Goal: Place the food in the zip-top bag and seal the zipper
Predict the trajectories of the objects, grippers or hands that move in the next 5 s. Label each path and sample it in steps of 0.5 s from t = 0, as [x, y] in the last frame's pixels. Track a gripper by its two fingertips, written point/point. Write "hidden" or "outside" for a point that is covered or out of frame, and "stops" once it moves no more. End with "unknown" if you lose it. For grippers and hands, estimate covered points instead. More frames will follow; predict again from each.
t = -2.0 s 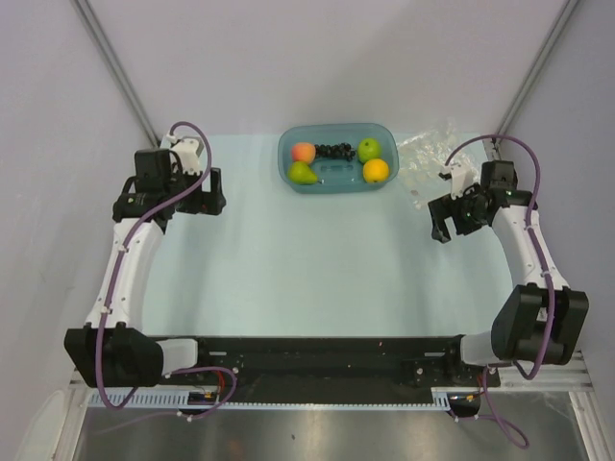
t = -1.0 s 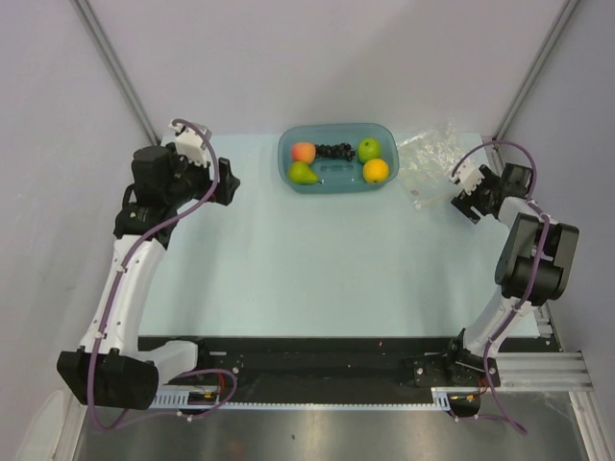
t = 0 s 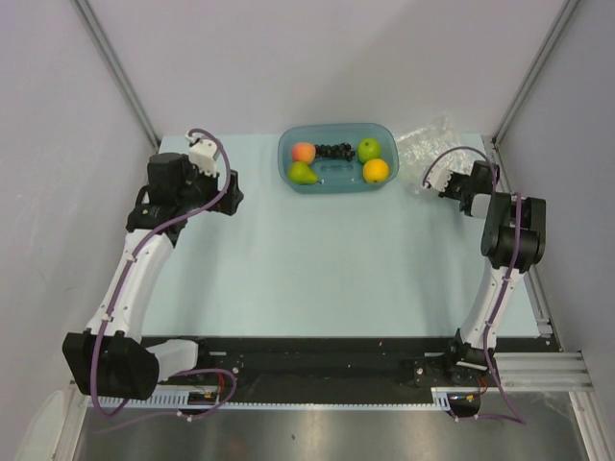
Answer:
clear zip-top bag: [432, 157] [446, 157] [359, 175] [303, 199] [277, 200] [246, 208] [261, 213] [259, 212] [243, 209] [234, 210] [232, 211]
robot's left gripper: [211, 185]/[242, 195] [217, 178]/[247, 189] [215, 182]/[246, 192] [214, 202]/[244, 207] [228, 195]/[256, 203] [223, 188]/[237, 191] [226, 176]/[249, 182] [238, 188]/[248, 190] [207, 173]/[207, 173] [222, 198]/[222, 198] [234, 193]/[234, 193]
robot's right gripper: [451, 180]/[451, 180] [493, 152]/[493, 152] [389, 183]/[389, 183] [305, 206]/[305, 206] [266, 193]/[266, 193] [249, 200]/[249, 200] [256, 200]/[256, 200] [259, 198]/[259, 198] [281, 195]/[281, 195] [279, 212]/[288, 211] [295, 160]/[313, 150]

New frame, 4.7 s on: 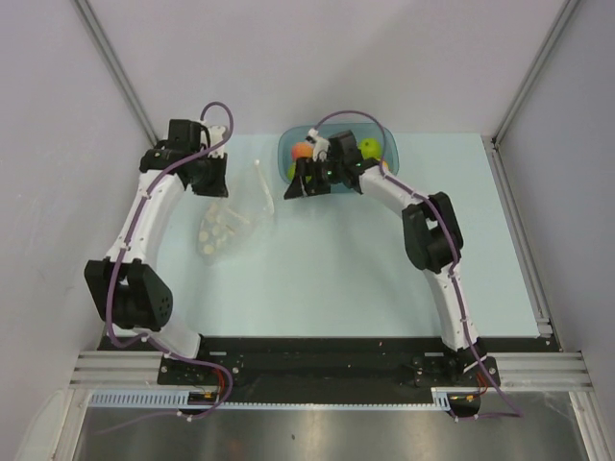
clear zip-top bag: [234, 212] [231, 210] [229, 209] [231, 205] [238, 201] [244, 200] [244, 198] [248, 198] [257, 201] stops
green pear: [302, 173] [302, 173] [302, 174] [305, 171] [294, 154] [277, 161] [267, 189] [258, 203] [246, 218] stops
robot's left gripper: [227, 194]/[227, 194] [235, 193]/[235, 193] [235, 192]/[235, 192] [237, 188]/[237, 188] [243, 184]/[243, 184] [250, 181]/[250, 181] [255, 179]/[255, 179] [259, 174]/[259, 174] [255, 178]/[255, 178] [252, 180]/[252, 180] [245, 181]/[245, 181]
robot's right gripper: [286, 198]/[301, 195] [290, 160]/[308, 147] [294, 182]/[312, 166] [301, 176]/[309, 168] [310, 149]/[322, 143] [266, 167]/[274, 163] [263, 187]/[273, 186] [256, 182]/[272, 191] [272, 160]/[288, 165] [294, 132]/[315, 125] [291, 152]/[312, 151]

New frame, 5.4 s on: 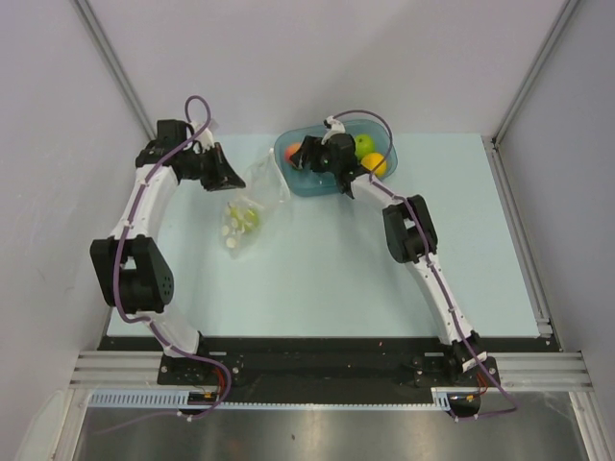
green pear: [244, 219] [241, 217] [240, 216] [240, 216] [240, 216] [240, 215] [238, 213] [233, 212] stops
peach: [296, 155] [296, 157] [294, 160] [296, 164] [302, 162] [302, 146] [265, 168] [253, 192] [240, 217] stops
robot's right gripper: [291, 159]/[311, 160] [288, 153]/[306, 156] [287, 152]/[304, 156] [287, 157]/[303, 160] [294, 157]/[307, 160] [301, 127]/[313, 130] [260, 161]/[270, 160] [257, 159]/[272, 155] [321, 129]/[342, 115] [335, 165]/[344, 139] [334, 152]/[336, 143]

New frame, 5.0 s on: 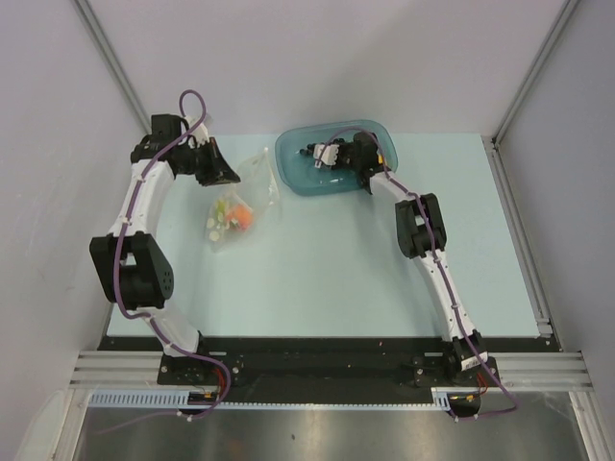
clear zip-top bag: [245, 201] [244, 198] [245, 198] [255, 198] [276, 197] [281, 208] stops
green pear: [229, 210] [229, 209] [229, 209] [240, 211] [267, 219] [276, 221] [281, 210] stops
peach: [239, 217] [239, 215] [239, 214] [250, 217] [274, 224] [273, 237] [265, 244] stops
dark grape bunch: [324, 151] [329, 148] [324, 142] [292, 151] [277, 185] [281, 204] [281, 223] stops
orange: [374, 165] [374, 168] [374, 171] [374, 171] [374, 171] [375, 171] [374, 172] [373, 174] [370, 175] [362, 168] [347, 146]
robot's left gripper: [239, 179]/[239, 179] [240, 177]/[240, 177] [241, 176]/[241, 176] [249, 177]/[249, 177] [268, 177]/[268, 177] stops
robot's right gripper: [334, 151]/[336, 145] [339, 150]/[339, 150] [334, 127]/[334, 127] [296, 144]/[296, 144] [282, 180]/[282, 180] [290, 205]/[283, 178] [345, 130]/[360, 115] [357, 167]/[376, 160] [354, 178]/[376, 169] [352, 179]/[370, 172] [337, 152]/[354, 147]

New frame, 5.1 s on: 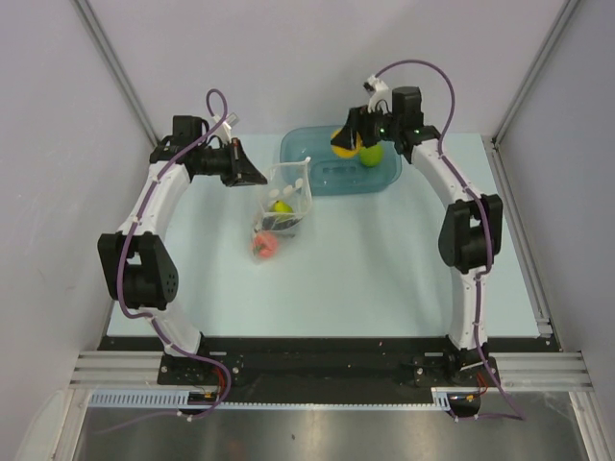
orange: [345, 143] [322, 175] [298, 206] [288, 220] stops
green apple: [371, 153] [371, 153] [371, 153] [371, 153] [370, 153] [365, 150] [363, 149] [362, 149] [361, 148] [352, 138] [319, 147]
robot's right gripper: [332, 143]/[348, 137] [267, 182]/[276, 166] [281, 166]/[296, 147] [346, 126]/[371, 118] [354, 153]/[379, 145] [356, 161]/[377, 154] [354, 158]/[376, 151] [351, 148]/[376, 141] [349, 152]/[370, 147] [346, 137]/[364, 130] [304, 169]/[309, 145]

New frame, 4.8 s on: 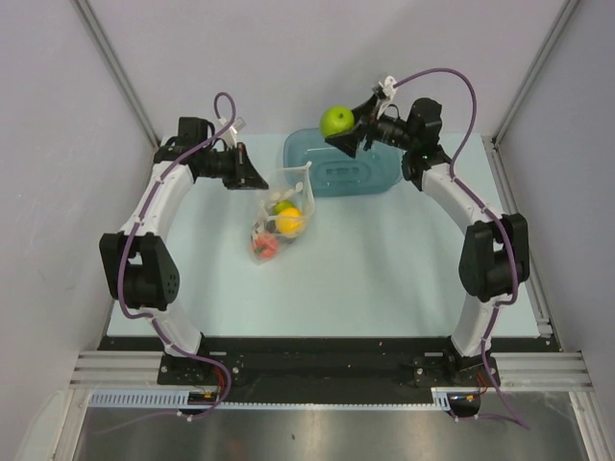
clear zip-top bag: [283, 211] [283, 213] [283, 213] [286, 216] [298, 225] [323, 235] [327, 235] [329, 235] [329, 235] [324, 238] [312, 232]
green pear: [283, 210] [283, 210] [283, 210] [287, 212] [307, 220] [353, 231] [355, 231] [354, 231] [353, 231] [349, 229] [346, 229]
peach: [265, 246] [265, 247] [265, 247] [266, 247] [284, 253] [333, 270] [338, 269] [338, 269] [338, 269] [333, 269] [307, 258]
dark grape bunch: [282, 227] [283, 229] [283, 229] [284, 230] [303, 237] [348, 248] [351, 248] [351, 248] [351, 248] [347, 247] [335, 250]
orange: [289, 221] [289, 222] [291, 220] [294, 222] [308, 227] [336, 234] [335, 231] [336, 230] [335, 230] [329, 232] [323, 234]
green apple: [337, 122] [286, 192] [274, 224] [275, 230] [288, 235] [316, 252] [319, 250] [320, 250] [320, 249] [313, 252] [295, 244]
robot's left gripper: [268, 186]/[268, 186] [270, 188]/[270, 188] [271, 188]/[271, 188] [273, 191]/[273, 191] [291, 207]/[292, 207] [307, 204]/[310, 206] [304, 202]/[319, 207] [311, 204]/[327, 210] [324, 210]/[331, 213] [317, 219]/[317, 219] [310, 218]/[310, 218]
robot's right gripper: [325, 139]/[337, 119] [286, 211]/[287, 185] [290, 201]/[298, 180] [306, 194]/[316, 192] [317, 210]/[317, 210] [324, 196]/[324, 196] [328, 197]/[328, 197] [332, 198]/[332, 198] [325, 192]/[325, 192] [360, 175]/[377, 174] [373, 213]/[382, 190]

